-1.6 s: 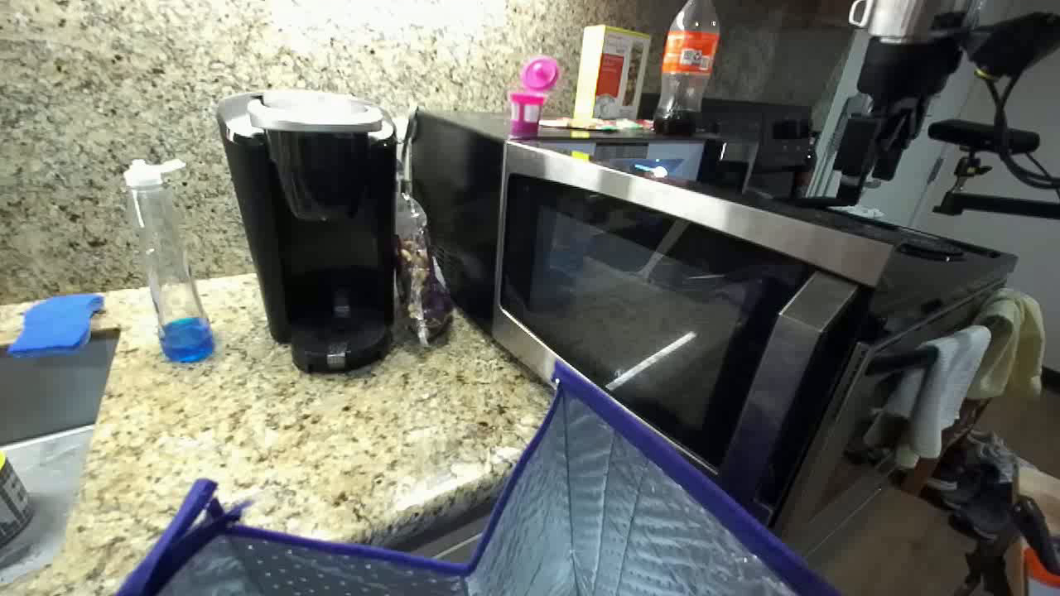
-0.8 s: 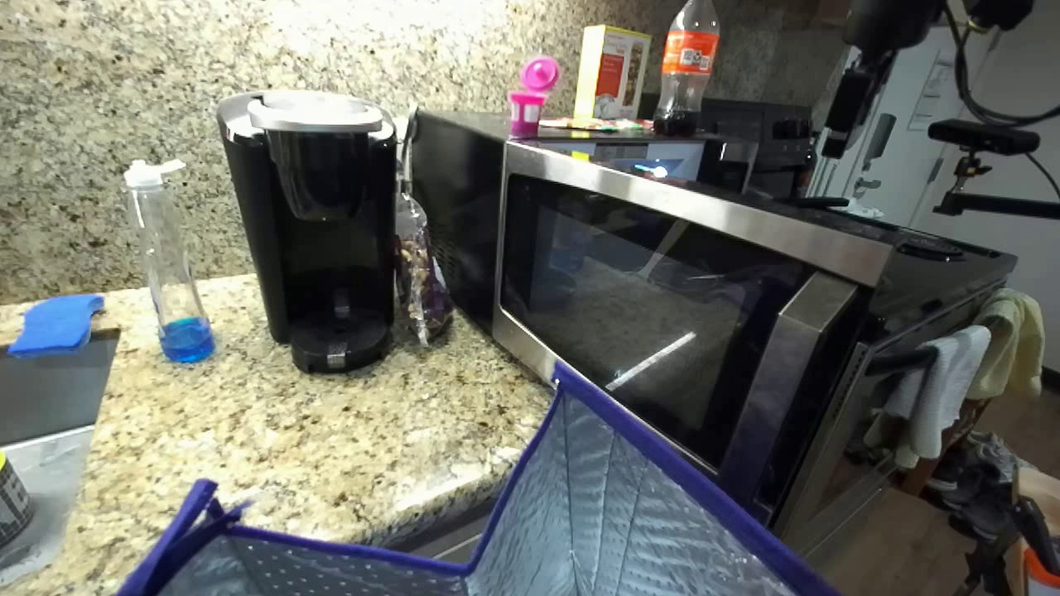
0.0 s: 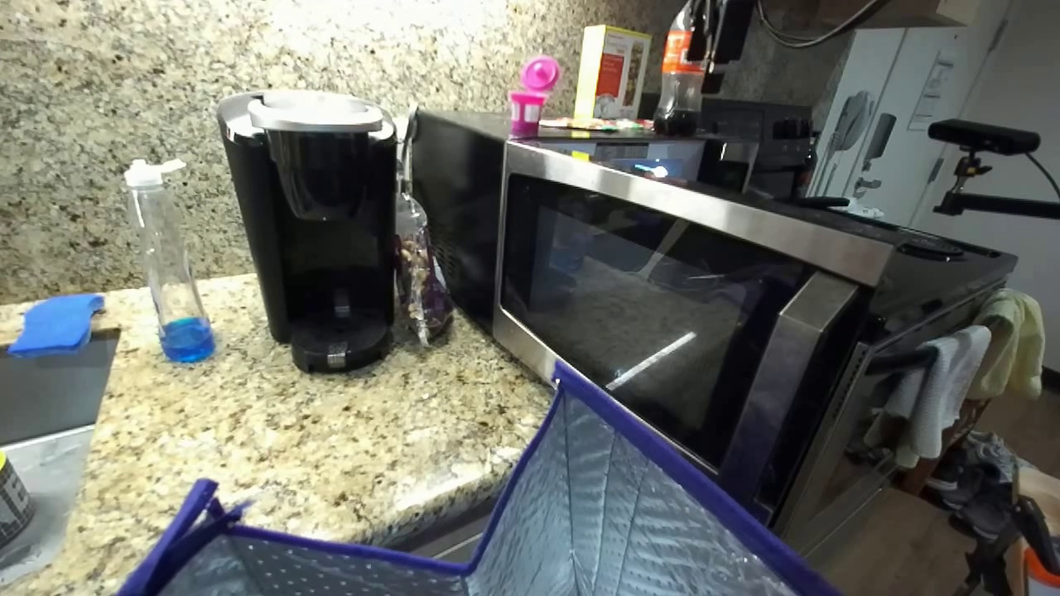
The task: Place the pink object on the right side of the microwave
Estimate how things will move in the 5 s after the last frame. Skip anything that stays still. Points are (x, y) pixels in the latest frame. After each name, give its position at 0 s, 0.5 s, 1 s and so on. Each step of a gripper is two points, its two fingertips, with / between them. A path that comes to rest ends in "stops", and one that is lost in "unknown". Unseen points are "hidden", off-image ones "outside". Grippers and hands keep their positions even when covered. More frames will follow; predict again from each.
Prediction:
gripper: (695, 60)/(708, 91) (651, 40)/(676, 71) (621, 42)/(651, 76) (575, 66)/(613, 99) (541, 72)/(586, 108) (527, 91)/(573, 125) (525, 92)/(569, 125) (533, 100)/(575, 127) (534, 119)/(553, 133) (536, 123)/(540, 126) (525, 114)/(530, 117)

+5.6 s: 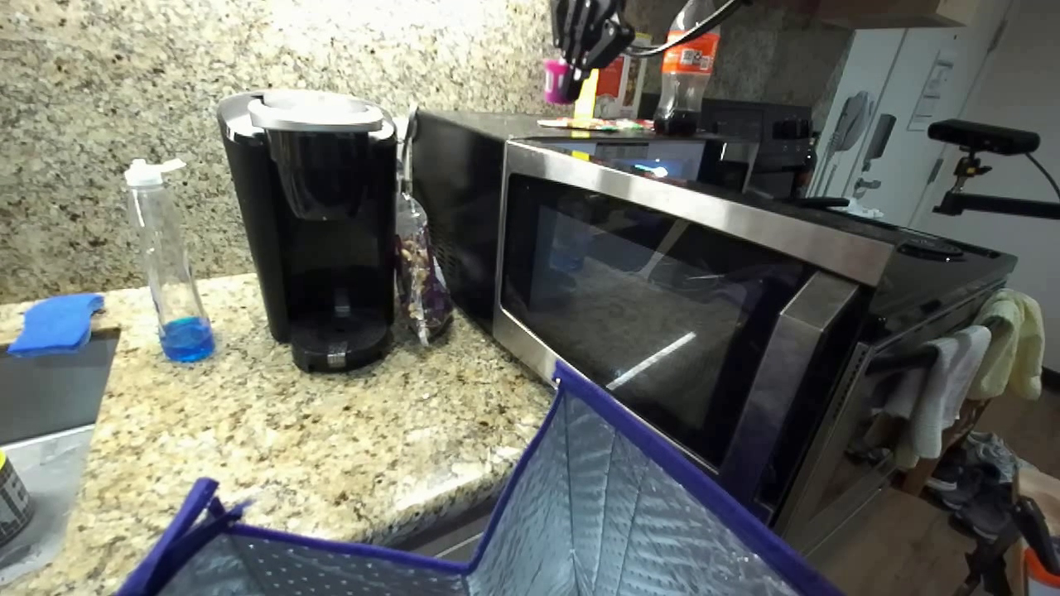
pink reusable coffee pod with lid: (568, 71) (659, 89) (713, 88) (749, 78) (785, 68) (775, 51) (756, 71) (735, 99) (725, 114) stops
gripper: (566, 95)/(570, 98) (659, 111)/(661, 114) (694, 122)/(695, 125) (725, 129)/(725, 131) (766, 87)/(765, 89) (764, 64)/(762, 65) (732, 82)/(731, 83) (719, 114)/(717, 114) (713, 128)/(711, 128) (716, 127)/(712, 129) (723, 111)/(710, 115)

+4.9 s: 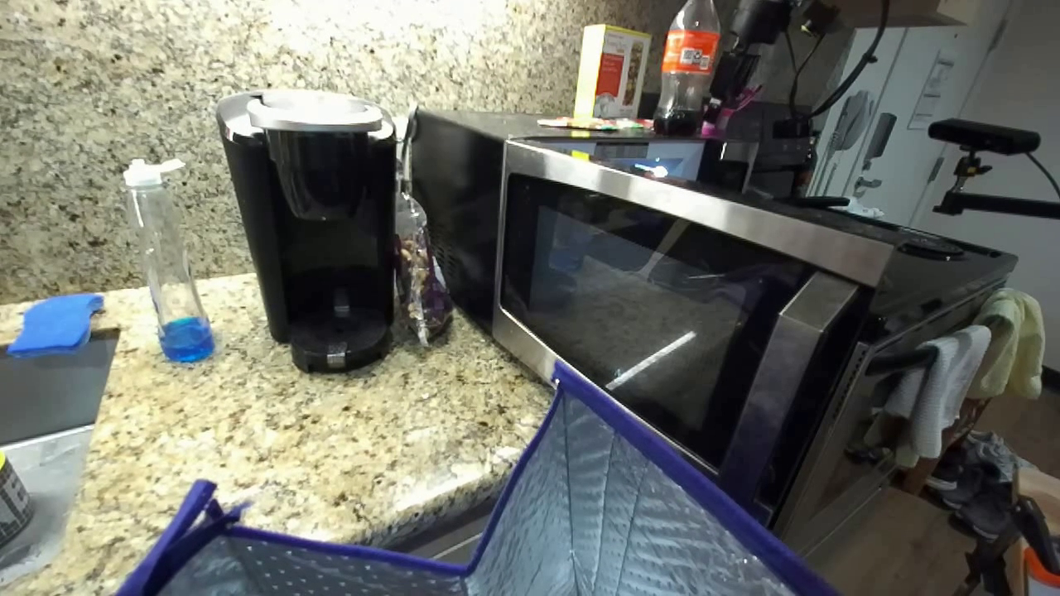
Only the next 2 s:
gripper: (720, 119)/(709, 123) (732, 74)/(715, 80) (772, 41)/(758, 49) (839, 68)/(822, 77) (870, 138)/(853, 146)

